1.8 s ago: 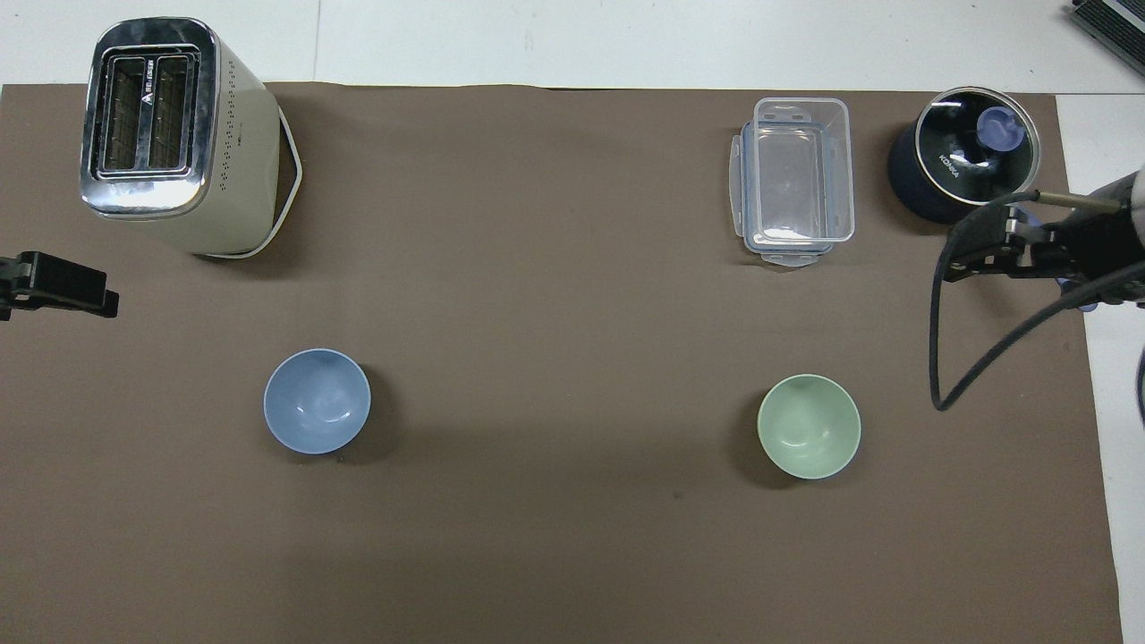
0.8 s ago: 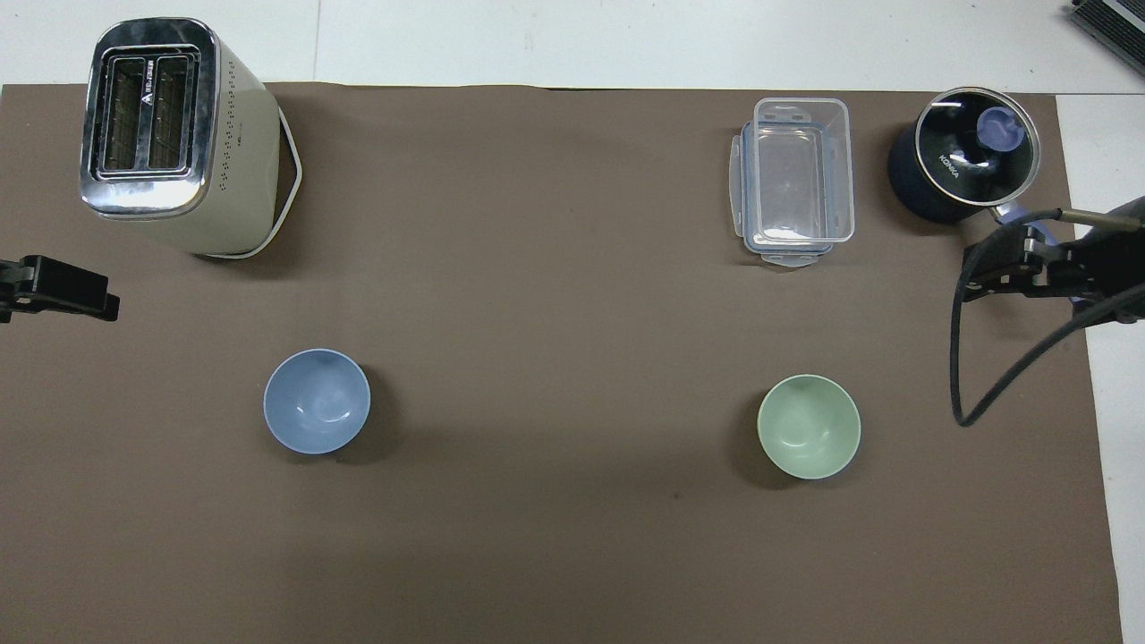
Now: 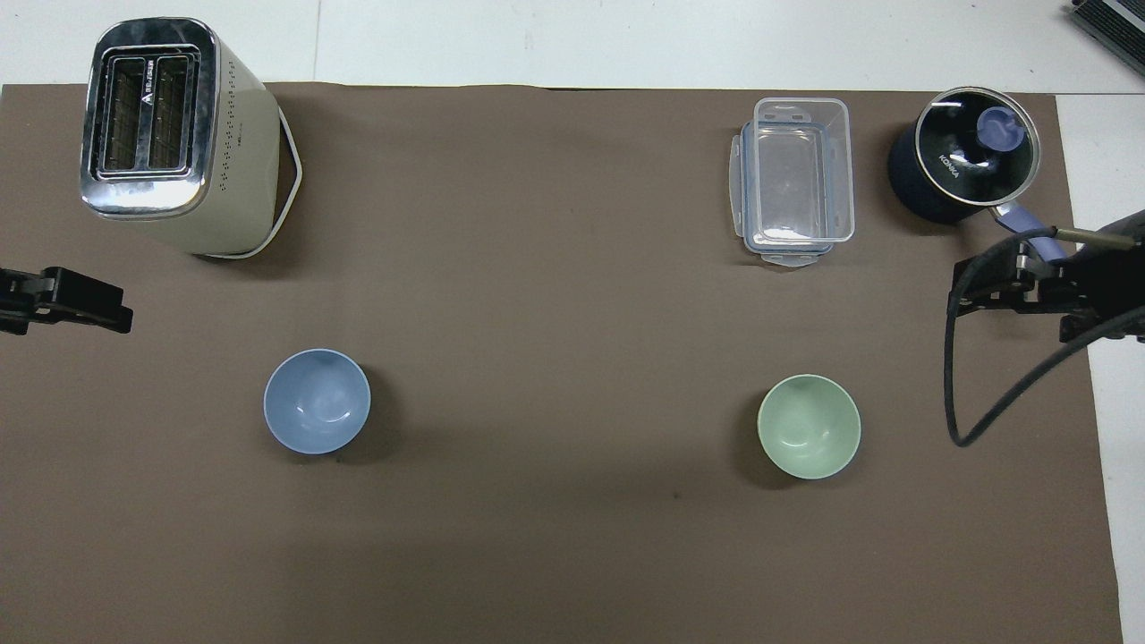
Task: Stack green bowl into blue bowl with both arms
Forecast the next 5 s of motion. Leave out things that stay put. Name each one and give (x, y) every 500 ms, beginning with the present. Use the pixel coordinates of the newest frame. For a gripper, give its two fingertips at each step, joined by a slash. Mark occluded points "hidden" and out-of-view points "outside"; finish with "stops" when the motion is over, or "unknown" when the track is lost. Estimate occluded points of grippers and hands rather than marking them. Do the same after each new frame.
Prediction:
blue bowl: (317, 401) (317, 401) (317, 401) (317, 401) (312, 405) (305, 403) (291, 389) (274, 373) (377, 387) (465, 397) (524, 409)
left gripper: (131, 322)/(120, 311) (182, 352)/(175, 341) (251, 381)/(244, 373) (287, 402)/(278, 395) (276, 404)/(268, 404) (269, 398)/(262, 402) (251, 381)/(244, 385) (227, 362)/(220, 367) (342, 376)/(333, 381) (439, 389)/(430, 392) (511, 403)/(499, 407)

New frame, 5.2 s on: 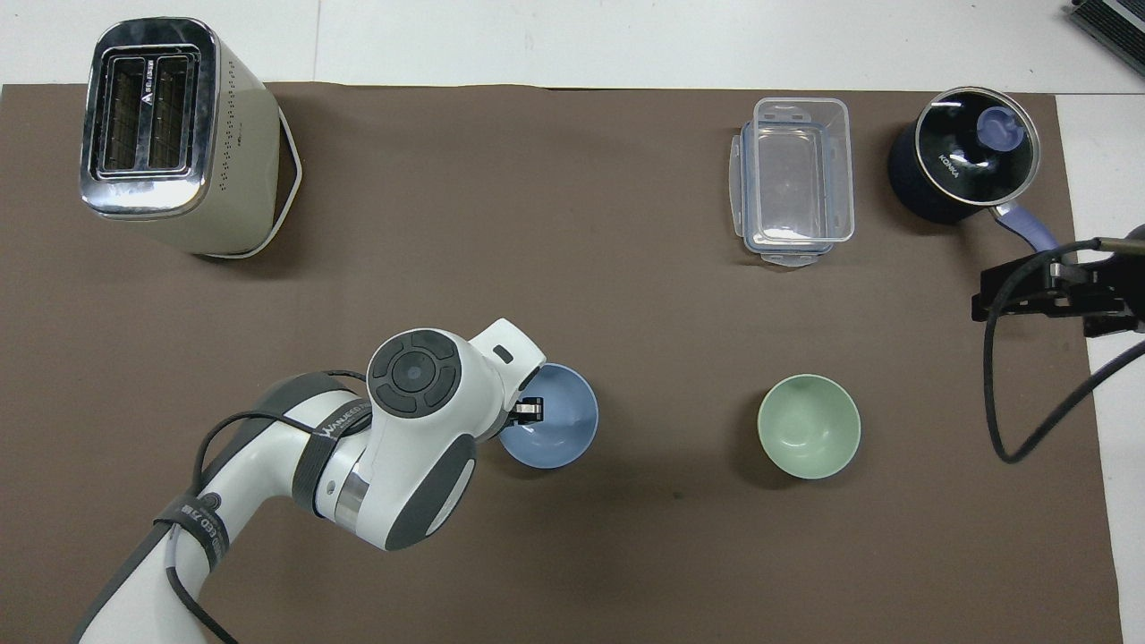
left gripper: (538, 410)/(524, 415) (485, 355)/(476, 354) (367, 268)/(361, 257) (204, 265)/(193, 252) (114, 291)/(99, 278) (78, 313)/(63, 302) stops
right gripper: (973, 308)/(982, 293) (973, 308)/(982, 293) (973, 308)/(982, 293) (973, 308)/(982, 293) (973, 308)/(982, 293) (919, 323)/(925, 310) (884, 336)/(888, 323) (821, 398)/(824, 387) (815, 415)/(815, 405) (822, 429)/(818, 420) (826, 422)/(823, 414)

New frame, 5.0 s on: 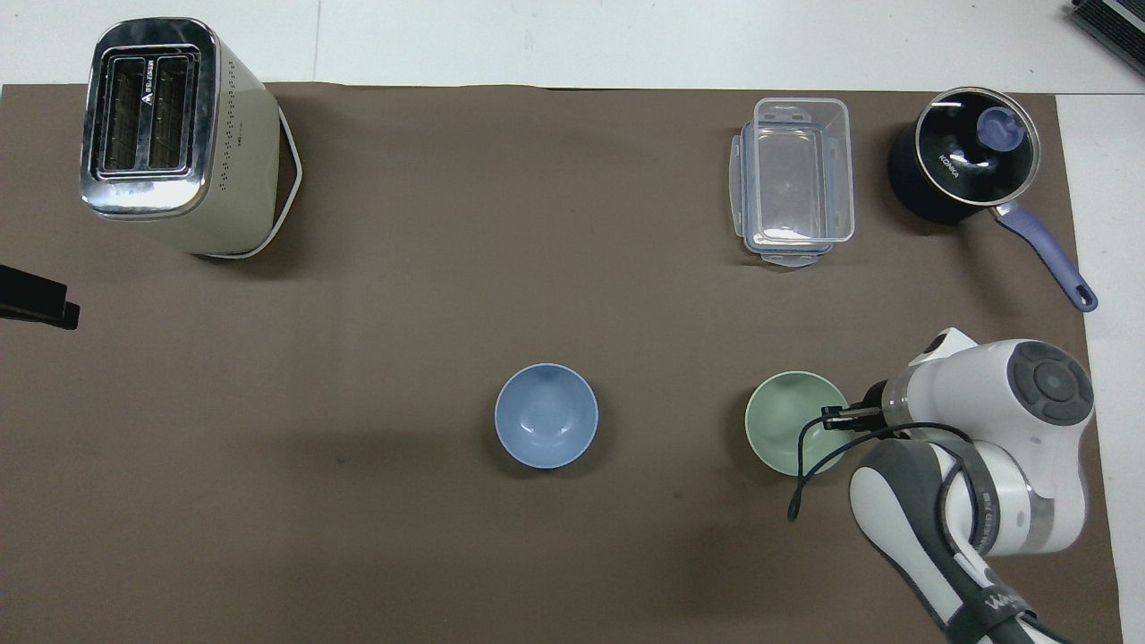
green bowl: (798, 424) (771, 417) (662, 415) (567, 422) (548, 415) stops
right gripper: (828, 422)/(825, 415) (802, 413)/(798, 406) (692, 415)/(689, 408) (593, 424)/(589, 417) (571, 415)/(568, 408) (571, 413)/(568, 406) (571, 412)/(568, 404) (582, 397)/(581, 385) (680, 341)/(682, 328) (845, 286)/(851, 271) (900, 282)/(907, 266)

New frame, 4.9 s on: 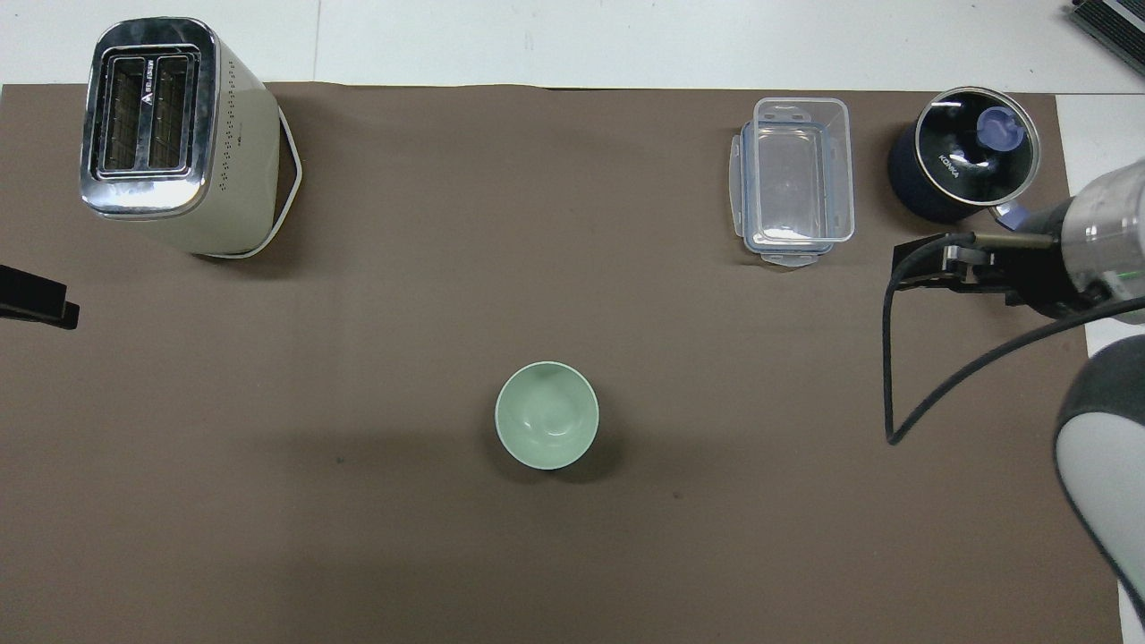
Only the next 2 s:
right gripper: (891, 279)/(898, 263) (933, 291)/(940, 275) (955, 302)/(961, 286) stops

